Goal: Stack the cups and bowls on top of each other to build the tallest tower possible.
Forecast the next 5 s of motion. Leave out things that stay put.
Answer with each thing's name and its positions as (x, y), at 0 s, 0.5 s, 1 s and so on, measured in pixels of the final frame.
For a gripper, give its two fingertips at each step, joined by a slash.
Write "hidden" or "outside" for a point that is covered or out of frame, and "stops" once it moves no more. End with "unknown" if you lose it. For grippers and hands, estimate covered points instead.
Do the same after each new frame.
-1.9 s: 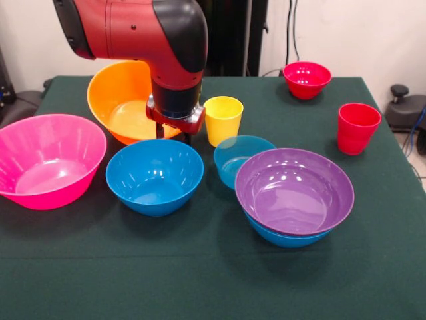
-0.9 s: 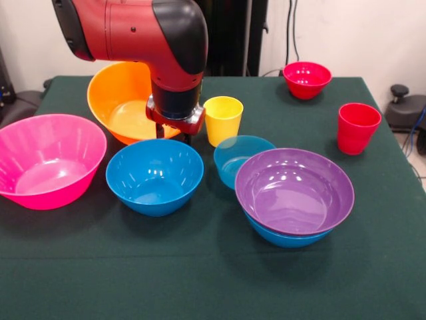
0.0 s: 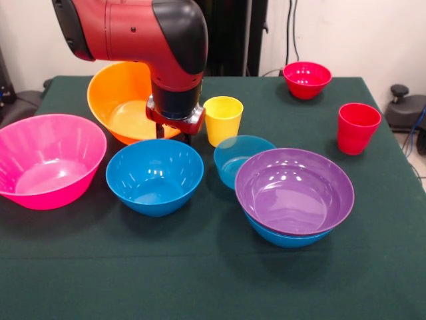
gripper: (183, 150)/(165, 143) (184, 150)/(165, 143) (181, 148)/(162, 141) (177, 151)/(158, 144) (173, 147)/(154, 139) (180, 126)/(159, 118) (210, 117)/(187, 109) (240, 124)/(217, 118) (254, 150)/(232, 145) (253, 158)/(232, 153) (251, 156)/(230, 151)

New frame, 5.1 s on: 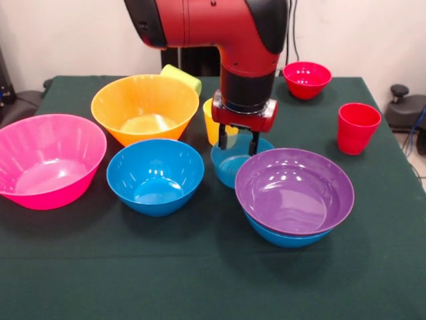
translucent blue bowl: (243, 162) (243, 162) (243, 162) (243, 162) (243, 162) (243, 162) (230, 147) (231, 149) (232, 150) (241, 161) (256, 147)
shallow purple bowl: (294, 192) (294, 192) (294, 192) (294, 192) (294, 192) (294, 192) (294, 192) (294, 192) (294, 192) (294, 192) (304, 198)
opaque blue bowl: (291, 207) (291, 207) (291, 207) (291, 207) (291, 207) (291, 207) (291, 207) (291, 207) (291, 207) (291, 207) (300, 214)
gripper: (250, 156)/(229, 151) (246, 152)/(224, 147) (243, 152)/(220, 146) (231, 151)/(209, 146) (225, 153)/(204, 147) (221, 157)/(201, 151) (217, 161)/(202, 156) (215, 161)/(202, 157) (215, 161)/(202, 157) (213, 158)/(209, 158) (226, 142)/(226, 142)

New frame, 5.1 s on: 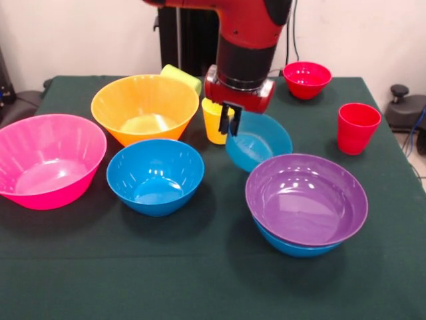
translucent blue bowl: (259, 143) (266, 137) (268, 133) (273, 104) (283, 75) (307, 101) (325, 145) (325, 161) (321, 166) (318, 178) (319, 197)
shallow purple bowl: (306, 200) (310, 204) (310, 204) (310, 204) (310, 204) (310, 204) (315, 197) (324, 184) (322, 186) (314, 200) (312, 206)
opaque blue bowl: (302, 216) (306, 219) (306, 219) (306, 219) (306, 219) (306, 219) (310, 214) (317, 204) (316, 206) (309, 216) (307, 221)
gripper: (229, 136)/(229, 136) (235, 130)/(235, 130) (239, 121)/(239, 121) (244, 86)/(244, 86) (252, 60)/(252, 60) (278, 95)/(278, 95) (296, 139)/(296, 139) (292, 151)/(292, 151) (289, 153)/(289, 153) (285, 163)/(285, 163) (281, 195)/(281, 195)

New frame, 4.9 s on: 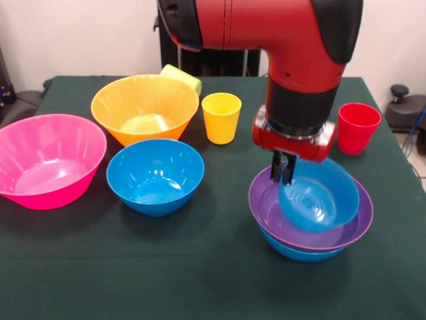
translucent blue bowl: (319, 193) (317, 213) (317, 214) (316, 214) (308, 213) stops
shallow purple bowl: (311, 205) (315, 209) (319, 206) (317, 206) (311, 205) stops
gripper: (282, 185)/(282, 185) (277, 210)/(277, 210) (277, 212)/(277, 212) (277, 212)/(277, 212) (290, 217)/(264, 207) (290, 217)/(264, 208) (292, 205)/(264, 195) (296, 181)/(266, 171) (284, 179)/(255, 168) (226, 181)/(200, 169) (154, 192)/(132, 179)

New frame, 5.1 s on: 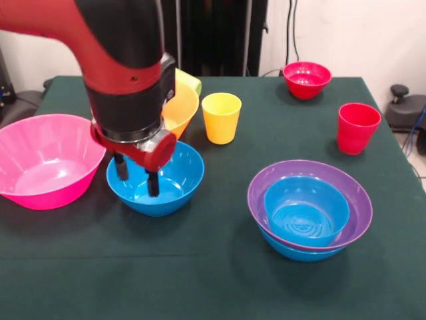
opaque blue bowl: (155, 177) (155, 177) (155, 177) (155, 177) (154, 177) (152, 178) (153, 180) (156, 181) (155, 181) (147, 157) (160, 139)
gripper: (150, 194)/(128, 181) (159, 210)/(136, 199) (178, 213)/(155, 202) (186, 213)/(163, 203) (188, 214)/(164, 204) (191, 215)/(168, 205) (188, 209)/(183, 208) (194, 208)/(191, 206) (195, 201)/(193, 201) (192, 175)/(192, 175) (198, 147)/(198, 147)

